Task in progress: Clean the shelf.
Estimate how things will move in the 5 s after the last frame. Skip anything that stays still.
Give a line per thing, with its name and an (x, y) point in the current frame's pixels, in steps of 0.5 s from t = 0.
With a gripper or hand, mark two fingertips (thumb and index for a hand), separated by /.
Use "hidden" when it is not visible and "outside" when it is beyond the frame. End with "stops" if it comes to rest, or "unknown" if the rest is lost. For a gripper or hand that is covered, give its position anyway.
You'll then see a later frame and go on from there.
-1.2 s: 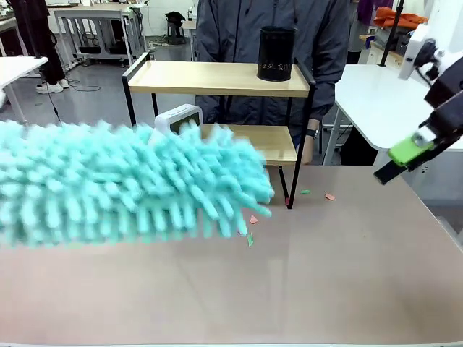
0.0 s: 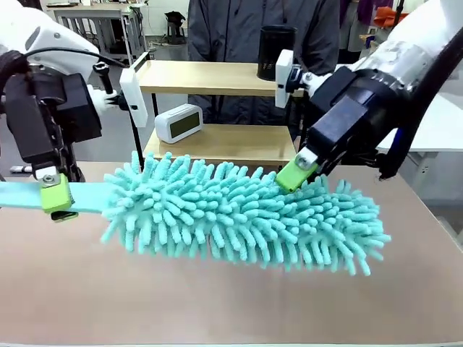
turquoise microfiber duster: (206, 210) (207, 208) (205, 205) (207, 207) (209, 210) (212, 213) (218, 211) (251, 180) (332, 123) (413, 67) (435, 87)
person's hand: outside outside (304, 160)/(305, 168) (302, 159)/(304, 168) (300, 159)/(302, 168) (298, 159)/(301, 168) (300, 159)/(302, 168) (302, 158)/(304, 167) (302, 158)/(304, 166) (303, 158)/(304, 165) (307, 151)/(303, 156)
robot's left gripper: (55, 210)/(61, 216) (58, 210)/(64, 217) (60, 206)/(66, 212) (61, 207)/(66, 213) (63, 206)/(69, 212) (49, 175)/(82, 216) (44, 136)/(82, 186) (3, 72)/(44, 124) (6, 73)/(39, 120) (3, 67)/(38, 116) (3, 68)/(39, 116)
robot's right gripper: (278, 212)/(279, 184) (284, 221)/(293, 191) (290, 231)/(299, 214) (290, 229)/(297, 215) (293, 229)/(296, 224) (295, 231)/(298, 226) (298, 231)/(301, 226) (327, 184)/(331, 178) (416, 59)/(423, 49) outside outside

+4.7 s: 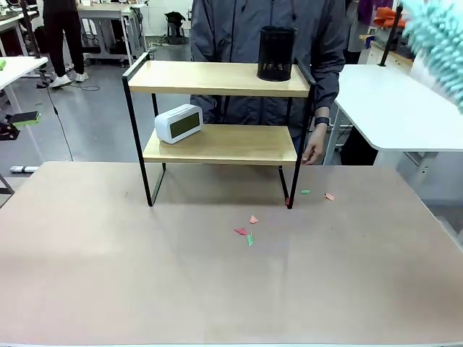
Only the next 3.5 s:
turquoise microfiber duster: (446, 45) (428, 116) (427, 121) (425, 119) (425, 118) (410, 119) (349, 46) (288, 15)
person's hand: (303, 158)/(304, 164) (310, 146)/(303, 151) (384, 103)/(368, 130) (391, 96)/(374, 108) (391, 94)/(372, 107) (376, 91)/(359, 105) (327, 71)/(319, 80) (275, 56)/(278, 62)
robot's right gripper: outside outside outside outside outside outside (455, 159)/outside (382, 170)/(391, 120)

